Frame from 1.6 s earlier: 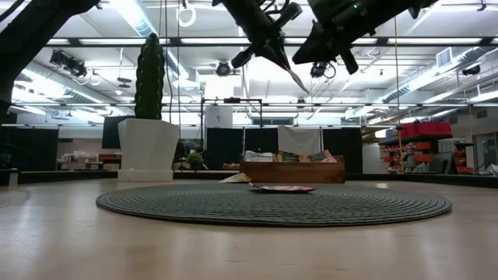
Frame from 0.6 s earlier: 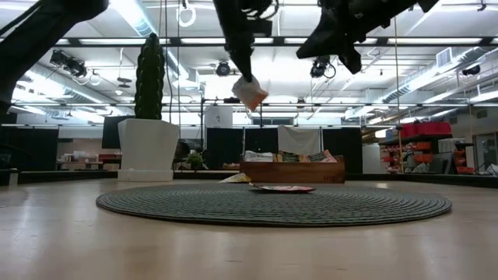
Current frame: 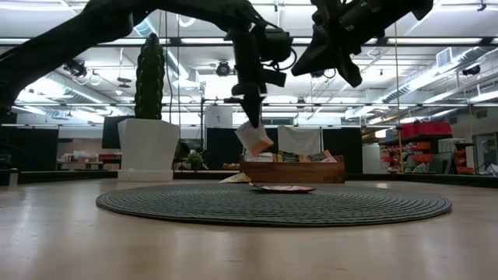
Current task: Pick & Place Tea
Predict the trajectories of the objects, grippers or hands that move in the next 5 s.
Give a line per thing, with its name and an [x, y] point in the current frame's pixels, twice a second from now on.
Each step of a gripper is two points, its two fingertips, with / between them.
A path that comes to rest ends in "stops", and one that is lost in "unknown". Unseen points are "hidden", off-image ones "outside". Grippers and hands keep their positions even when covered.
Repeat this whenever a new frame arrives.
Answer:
white and orange Tazo tea packet: [254, 138] [251, 144] [248, 149] [248, 151] stops
red tea packet: [282, 188] [282, 188] [282, 188] [282, 188] [282, 188] [282, 188] [282, 188] [282, 188] [281, 188] [273, 186] [274, 121]
wooden tea box: [292, 171] [288, 171] [285, 171] stops
round woven placemat: [274, 204] [274, 204] [274, 204] [274, 204] [274, 204] [274, 204] [274, 204] [274, 204] [272, 204] [264, 204] [272, 203]
robot's left gripper: [256, 126]/[256, 126] [256, 138]/[256, 138] [251, 142]/[251, 142] [247, 142]/[247, 142] [252, 141]/[251, 142] [253, 129]/[251, 135] [241, 98]/[246, 99] [252, 44]/[257, 40] [259, 30]/[262, 25] stops
robot's right gripper: [293, 73]/[293, 73] [293, 73]/[293, 73] [293, 73]/[293, 73] [294, 74]/[294, 74] [295, 75]/[295, 75] [296, 76]/[296, 77] [308, 82]/[308, 87] [296, 138]/[293, 144] [294, 186]/[289, 188] [293, 198]/[292, 198] [283, 126]/[283, 126]

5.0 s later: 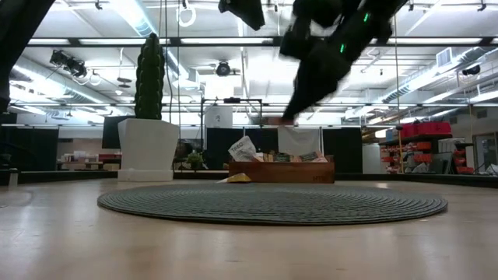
red tea packet: [274, 121] hidden hidden hidden hidden [281, 2] [281, 1] [280, 1] [283, 3] [291, 43] [302, 91]
robot's left gripper: [258, 31]/[262, 26] outside outside outside outside outside outside outside outside [248, 3]/outside [249, 0]/outside
robot's right gripper: [283, 126]/[283, 126] [303, 35]/[303, 35] outside outside outside outside outside outside outside [297, 20]/[297, 20] [306, 102]/[306, 102]

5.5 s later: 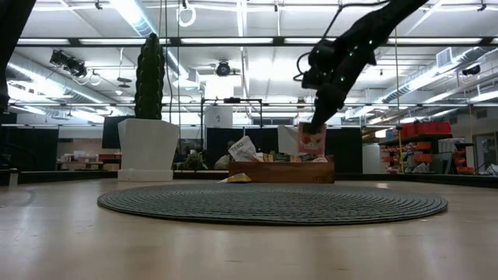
red tea packet: [312, 139] [314, 146] [315, 154] [317, 159] stops
robot's left gripper: outside outside [248, 1]/outside [235, 10]/[235, 7] [229, 98]/[224, 97] [232, 142]/[225, 144] [232, 156]/[219, 160] [230, 177]/[216, 182] [228, 182]/[215, 186] [220, 186]/[218, 186] [229, 174]/[229, 174]
robot's right gripper: [309, 129]/[309, 129] [312, 151]/[312, 151] [312, 144]/[312, 144] [310, 67]/[309, 76] [328, 49]/[327, 62] [329, 54]/[327, 70] [327, 54]/[326, 70] stops

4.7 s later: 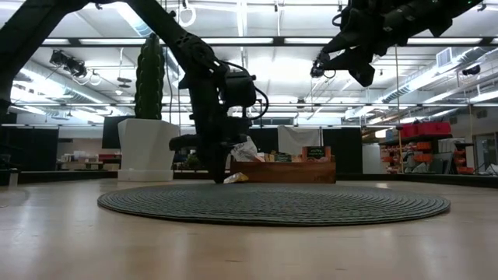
robot's left gripper: [219, 186]/[219, 186] [234, 171]/[233, 171] [234, 171]/[221, 176] [224, 184]/[216, 186] [220, 182]/[220, 182] [247, 163]/[238, 167] [243, 164]/[233, 167] [239, 162]/[234, 166] [229, 164]/[243, 162] [230, 166]/[249, 162] [224, 185]/[250, 182]

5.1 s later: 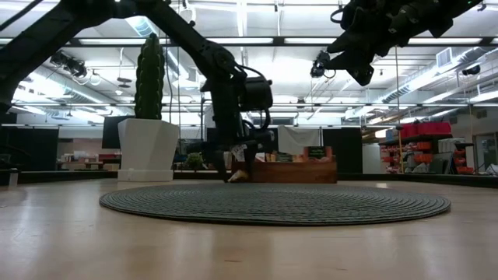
yellow tea packet: [238, 177] [230, 173] [233, 145] [242, 123] [235, 116] [234, 109] [263, 94] hidden hidden hidden hidden
robot's left gripper: [225, 185]/[248, 183] [233, 184]/[235, 184] [236, 147]/[237, 147] [250, 121]/[252, 120] [247, 120]/[249, 119] [234, 117]/[235, 116] [278, 80]/[279, 78] outside outside outside outside
robot's right gripper: [328, 53]/[326, 68] [329, 53]/[326, 69] [329, 48]/[322, 60] [310, 44]/[299, 46] [275, 85]/[262, 77] [269, 66]/[254, 59] [337, 14]/[333, 20] outside outside outside outside

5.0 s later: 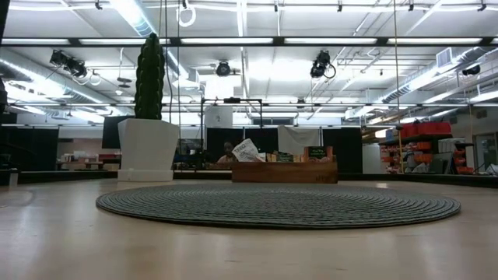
yellow tea packet: hidden hidden hidden hidden hidden hidden [282, 83] [286, 144] [286, 153] [285, 159] [283, 159]
robot's left gripper: outside outside outside outside outside outside outside [216, 1]/outside [214, 4]/outside stops
robot's right gripper: outside outside outside outside outside outside [288, 69]/[288, 69] [290, 129]/[290, 129] [289, 146]/[289, 146] [286, 153]/[286, 153] [282, 152]/[284, 151]

